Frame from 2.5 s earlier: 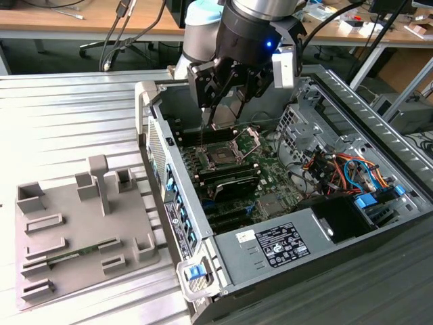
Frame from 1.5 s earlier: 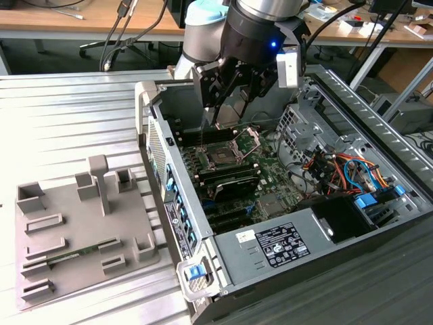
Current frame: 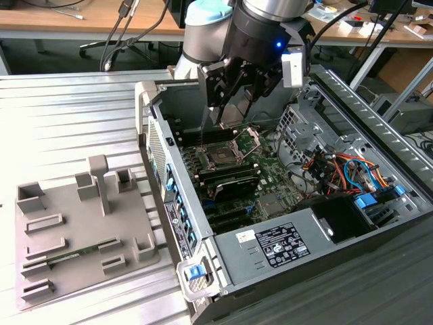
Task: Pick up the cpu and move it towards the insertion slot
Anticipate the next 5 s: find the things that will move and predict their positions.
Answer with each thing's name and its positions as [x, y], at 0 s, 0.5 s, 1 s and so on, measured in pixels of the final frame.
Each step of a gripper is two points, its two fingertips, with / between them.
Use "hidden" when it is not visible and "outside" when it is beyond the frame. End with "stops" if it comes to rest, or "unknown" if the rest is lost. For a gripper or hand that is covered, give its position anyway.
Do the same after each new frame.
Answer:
square grey CPU: [231, 115] [233, 115] [234, 115] [236, 115] [237, 114] [238, 114] [239, 115] [240, 115] stops
gripper: [240, 114]/[216, 119] [241, 114]/[218, 119] [242, 114]/[219, 119] [244, 114]/[221, 119] [245, 114]/[222, 118] [246, 113]/[224, 118] [247, 114]/[225, 118] [248, 114]/[225, 119] stops

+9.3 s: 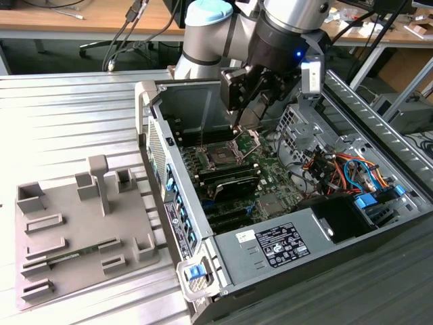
gripper: [256, 117]/[235, 122] [257, 117]/[236, 122] [258, 118]/[237, 123] [259, 118]/[238, 123] [260, 119]/[239, 123] [260, 120]/[239, 124] [261, 120]/[240, 124] stops

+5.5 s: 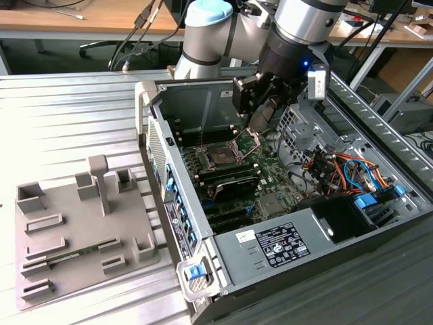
square grey CPU: [258, 122] [258, 122] [258, 122] [258, 120] [260, 119] [261, 118] [263, 118] [266, 118] [267, 118] stops
gripper: [264, 120]/[244, 124] [264, 120]/[244, 125] [264, 120]/[244, 124] [264, 118]/[245, 122] [265, 117]/[246, 121] [266, 116]/[247, 120] [270, 116]/[252, 119] [271, 116]/[253, 120] [272, 116]/[253, 120] stops

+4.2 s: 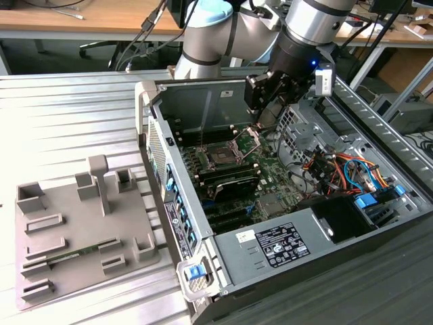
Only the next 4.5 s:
square grey CPU: [267, 118] [269, 119] [271, 119] [271, 119] [271, 120] [269, 119] [267, 118] [265, 116] [262, 115] [260, 113]
gripper: [272, 116]/[254, 120] [274, 116]/[256, 120] [276, 116]/[258, 120] [276, 117]/[258, 121] [275, 117]/[257, 121] [273, 117]/[256, 121] [271, 115]/[253, 118] [269, 113]/[251, 116] [266, 110]/[249, 114] [265, 110]/[247, 114]

